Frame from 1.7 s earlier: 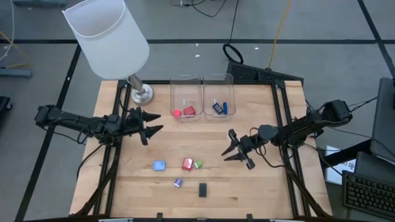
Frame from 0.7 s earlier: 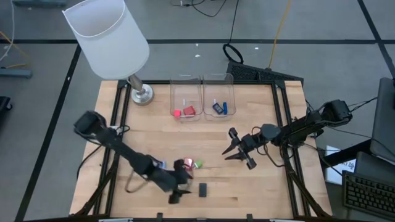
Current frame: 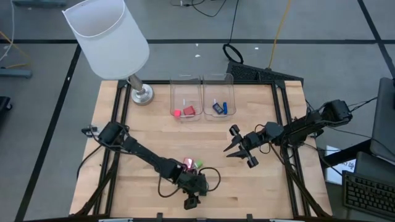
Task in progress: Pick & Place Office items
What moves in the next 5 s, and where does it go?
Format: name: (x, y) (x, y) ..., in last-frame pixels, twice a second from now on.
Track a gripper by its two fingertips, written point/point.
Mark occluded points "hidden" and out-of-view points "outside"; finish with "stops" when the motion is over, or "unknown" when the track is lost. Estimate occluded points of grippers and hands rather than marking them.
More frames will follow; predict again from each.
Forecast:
red plug adapter: (188, 164) (188, 164) (188, 163) (188, 163) (187, 162) (186, 161) (187, 157) (187, 152) stops
robot's left gripper: (200, 192)/(200, 204) (192, 178)/(194, 189) (192, 175)/(196, 186) (195, 172)/(201, 182) (196, 175)/(202, 185) (188, 169)/(194, 179) (186, 169)/(190, 180) (190, 168)/(192, 180) (191, 166)/(189, 178) (200, 172)/(195, 184) (197, 171)/(192, 182)

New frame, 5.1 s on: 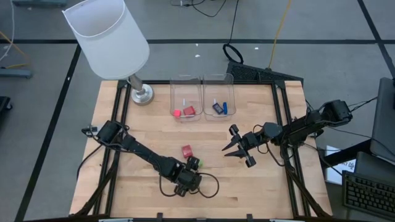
black rectangular block: hidden hidden (202, 174) (202, 161) (200, 146) (203, 143) (209, 146) (212, 147) stops
robot's left gripper: (196, 171)/(192, 182) (195, 173)/(194, 177) (196, 168)/(196, 171) (194, 157)/(194, 160) (194, 140)/(195, 143) (199, 143)/(200, 145) (206, 147)/(206, 149) stops
robot's right gripper: (224, 155)/(222, 150) (224, 155)/(222, 150) (224, 155)/(222, 151) (223, 144)/(222, 140) (225, 143)/(224, 139) (219, 139)/(219, 134) (216, 146)/(216, 134) (215, 151)/(214, 140) (210, 152)/(210, 141) stops

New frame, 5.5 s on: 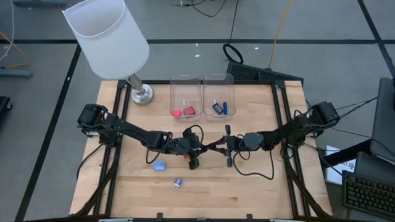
black rectangular block: (212, 147) (210, 147) (209, 148) (211, 142) (214, 136) (217, 131) (221, 119) (226, 108) (225, 108) (223, 111) (224, 113)
slim blue stick: (225, 108) (225, 108) (225, 108) (225, 108) (225, 108) (225, 108) (225, 108) (225, 108) (225, 104) (224, 100) (224, 96)
robot's left gripper: (206, 146)/(207, 150) (207, 147)/(208, 152) (206, 147)/(207, 155) (199, 145)/(199, 155) (189, 142)/(190, 153) (178, 140)/(178, 151) (175, 133)/(175, 143) stops
robot's right gripper: (209, 148)/(209, 145) (209, 148)/(209, 146) (209, 148)/(209, 146) (212, 147)/(212, 144) (218, 144)/(218, 142) (221, 133)/(222, 130) (227, 108)/(228, 106) (230, 107)/(232, 105) (230, 107)/(232, 105) stops

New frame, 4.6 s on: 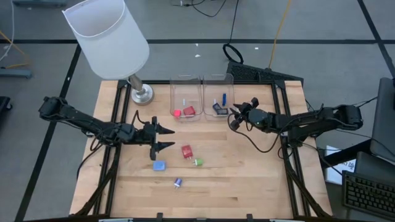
small green plug: (199, 162) (199, 162) (199, 162) (199, 162) (199, 162) (199, 161) (198, 162) (199, 160) (203, 149) (205, 142) (206, 140)
robot's left gripper: (175, 132)/(175, 142) (175, 132)/(175, 142) (175, 132)/(175, 142) (175, 132)/(175, 142) (175, 129)/(176, 139) (175, 129)/(176, 139) (175, 130)/(176, 139) (175, 129)/(176, 138) (182, 134)/(183, 141) (187, 132)/(189, 138) (200, 134)/(202, 140)
robot's right gripper: (230, 108)/(233, 105) (227, 109)/(230, 105) (219, 128)/(219, 123) (216, 153)/(214, 144) (203, 166)/(201, 155) (200, 167)/(198, 158) (200, 164)/(199, 158) (200, 164)/(199, 159) (206, 150)/(205, 145) (209, 141)/(209, 136) (208, 140)/(209, 135)

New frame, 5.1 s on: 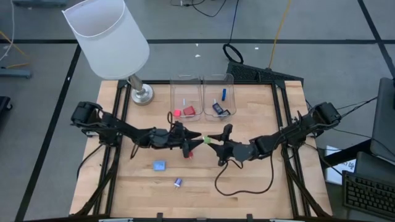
small green plug: (206, 140) (206, 139) (206, 139) (207, 139) (206, 138) (206, 135) (208, 131) stops
robot's left gripper: (201, 134)/(204, 140) (206, 137)/(208, 143) (206, 138)/(208, 142) (207, 137)/(208, 141) (206, 136)/(207, 139) (206, 134)/(208, 138) (209, 127)/(210, 131) (210, 126)/(211, 130) (210, 131)/(211, 135) stops
robot's right gripper: (207, 141)/(208, 136) (207, 141)/(208, 136) (207, 141)/(208, 136) (207, 143)/(209, 135) (218, 145)/(219, 135) (238, 135)/(240, 125) (243, 143)/(242, 134) (245, 146)/(243, 137) (247, 147)/(245, 138) (249, 146)/(247, 137) (250, 140)/(249, 131)

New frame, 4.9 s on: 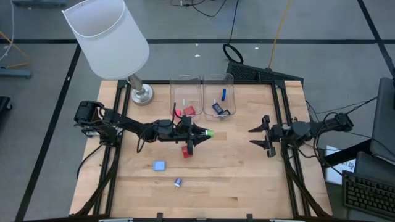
small green plug: (209, 133) (209, 134) (208, 128) (204, 113) (195, 103) hidden hidden hidden hidden hidden (196, 108)
robot's left gripper: (210, 131)/(211, 135) (210, 132)/(210, 137) (209, 126)/(210, 130) (205, 111)/(208, 115) (193, 101)/(197, 104) (187, 98)/(191, 100) (186, 100)/(190, 102) (184, 102)/(189, 104) (183, 103)/(188, 104) (184, 101)/(191, 104) (190, 99)/(197, 103)

